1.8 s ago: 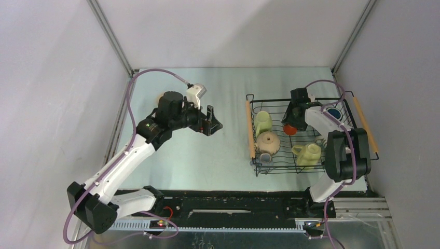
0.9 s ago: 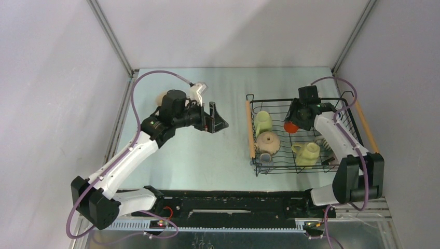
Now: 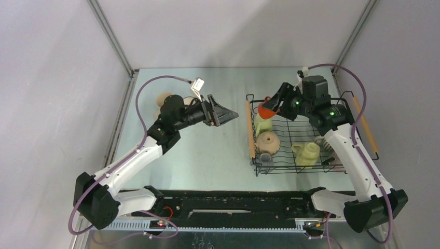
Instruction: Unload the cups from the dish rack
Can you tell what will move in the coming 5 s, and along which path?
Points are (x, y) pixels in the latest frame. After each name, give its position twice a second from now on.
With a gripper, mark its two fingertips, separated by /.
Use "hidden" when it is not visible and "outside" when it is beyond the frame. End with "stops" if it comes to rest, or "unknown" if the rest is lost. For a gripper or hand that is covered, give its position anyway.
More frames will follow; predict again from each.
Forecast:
small orange cup: (267, 110) (248, 107) (243, 107) (240, 105) (238, 106) (238, 108) (235, 110) (223, 114) hidden (215, 104) (210, 110)
robot's left gripper: (228, 113)/(238, 114) (232, 111)/(238, 113) (237, 110)/(240, 112) (240, 109)/(241, 110) (241, 109)/(241, 109) (241, 110)/(241, 110) (239, 111)/(239, 111) (228, 115)/(228, 115) (222, 107)/(223, 107) (220, 106)/(220, 107) (215, 113)/(216, 113)
robot's right gripper: (264, 106)/(274, 111) (245, 103)/(253, 109) (239, 102)/(246, 108) (236, 101)/(242, 107) (234, 100)/(240, 107) (232, 99)/(241, 110) (237, 99)/(248, 109) (254, 102)/(268, 110) (267, 110)/(283, 115) (276, 116)/(292, 122) (274, 115)/(291, 121)

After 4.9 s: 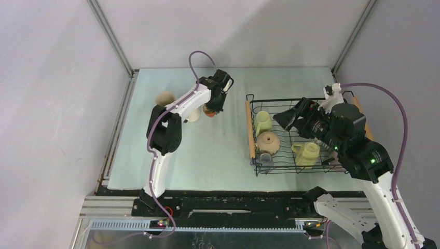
robot's left gripper: (216, 113)/(216, 113) (214, 116)/(214, 116) (214, 115)/(215, 115) (212, 113)/(219, 115) (206, 92)/(224, 96) (206, 106)/(225, 111) (206, 122)/(223, 129) (204, 129)/(221, 136) (205, 131)/(221, 139) (207, 134)/(223, 143) (209, 135)/(224, 144)
robot's right gripper: (275, 115)/(291, 121) (274, 115)/(291, 121) (275, 116)/(292, 122) (276, 118)/(293, 123) (279, 119)/(297, 126) (287, 127)/(307, 136) (302, 136)/(321, 149) (300, 145)/(319, 156) (301, 147)/(318, 158) (301, 146)/(315, 155) (301, 143)/(318, 156)

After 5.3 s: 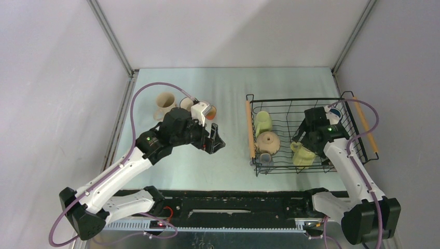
yellow mug: (305, 153) (303, 152) (302, 151) (301, 150) (301, 147) (300, 145) (299, 145) (299, 146) (299, 145) (302, 134) (288, 122)
robot's left gripper: (209, 135)/(225, 144) (210, 135)/(225, 144) (210, 136)/(226, 145) (211, 136)/(226, 145) (211, 136)/(226, 145) (211, 136)/(226, 145) (212, 137)/(227, 146) (212, 138)/(227, 147) (212, 139)/(227, 148) (215, 137)/(230, 145) (223, 123)/(236, 129)
robot's right gripper: (299, 142)/(317, 153) (294, 145)/(312, 153) (297, 144)/(313, 153) (299, 137)/(314, 147) (299, 136)/(313, 146) (295, 132)/(313, 144) (293, 137)/(312, 145) (291, 140)/(310, 147) (293, 141)/(309, 147) (299, 128)/(316, 136) (293, 110)/(310, 118)

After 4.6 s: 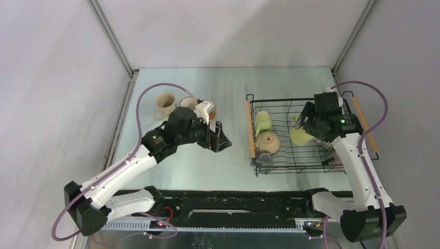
yellow mug: (302, 133) (286, 120) (269, 106) (252, 92) (243, 93) (237, 93) (235, 93) (234, 94) (229, 99) (213, 107) (204, 111)
robot's left gripper: (216, 136)/(231, 143) (224, 120)/(237, 125) (231, 105)/(237, 108) (230, 100)/(234, 101) (232, 97)/(233, 99) (232, 99)/(233, 100) (232, 99)/(232, 100) (232, 100)/(232, 100) (230, 102)/(230, 102) (216, 113)/(216, 113) (204, 117)/(204, 117)
robot's right gripper: (299, 127)/(316, 135) (290, 107)/(307, 115) (258, 96)/(271, 103) (250, 87)/(260, 95) (242, 88)/(250, 97) (237, 87)/(243, 99) (234, 88)/(240, 99) (234, 87)/(239, 99) (234, 91)/(242, 103) (240, 96)/(250, 104) (254, 99)/(269, 105)

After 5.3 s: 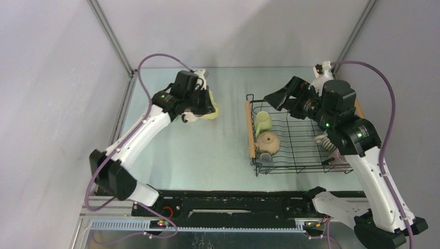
yellow mug: (209, 107) (219, 105) (224, 108) (226, 107) stops
robot's left gripper: (214, 110)/(214, 110) (228, 106)/(228, 106) (232, 110)/(232, 110) (232, 111)/(232, 111) (233, 109)/(236, 110) (233, 102)/(241, 103) (225, 90)/(244, 93) (212, 77)/(233, 80) (201, 106)/(220, 111) (196, 114)/(214, 120) (196, 117)/(214, 122)
robot's right gripper: (266, 97)/(282, 103) (275, 102)/(292, 108) (278, 104)/(295, 111) (278, 106)/(295, 113) (279, 108)/(296, 115) (279, 110)/(297, 117) (279, 112)/(298, 119) (276, 119)/(296, 127) (265, 112)/(284, 117) (258, 113)/(277, 115) (255, 118)/(273, 119)

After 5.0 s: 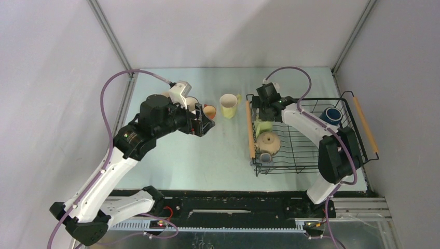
light green mug: (263, 122) (266, 124) (269, 124) (271, 123) (273, 122) (275, 120) (277, 116) (278, 109) (273, 106) (265, 102) (260, 101)
robot's left gripper: (196, 116)/(214, 122) (197, 118)/(215, 124) (199, 118)/(216, 124) (200, 120)/(217, 126) (203, 121)/(219, 127) (206, 121)/(222, 126) (215, 119)/(230, 123) (222, 117)/(236, 119) (230, 109)/(242, 108) (237, 98)/(244, 97) (240, 98)/(244, 95)
robot's right gripper: (255, 118)/(273, 118) (259, 118)/(276, 118) (261, 122)/(279, 122) (262, 122)/(279, 123) (265, 119)/(282, 121) (269, 117)/(286, 120) (272, 112)/(289, 117) (274, 102)/(290, 109) (269, 99)/(283, 106) (260, 96)/(272, 104) (255, 95)/(265, 103)

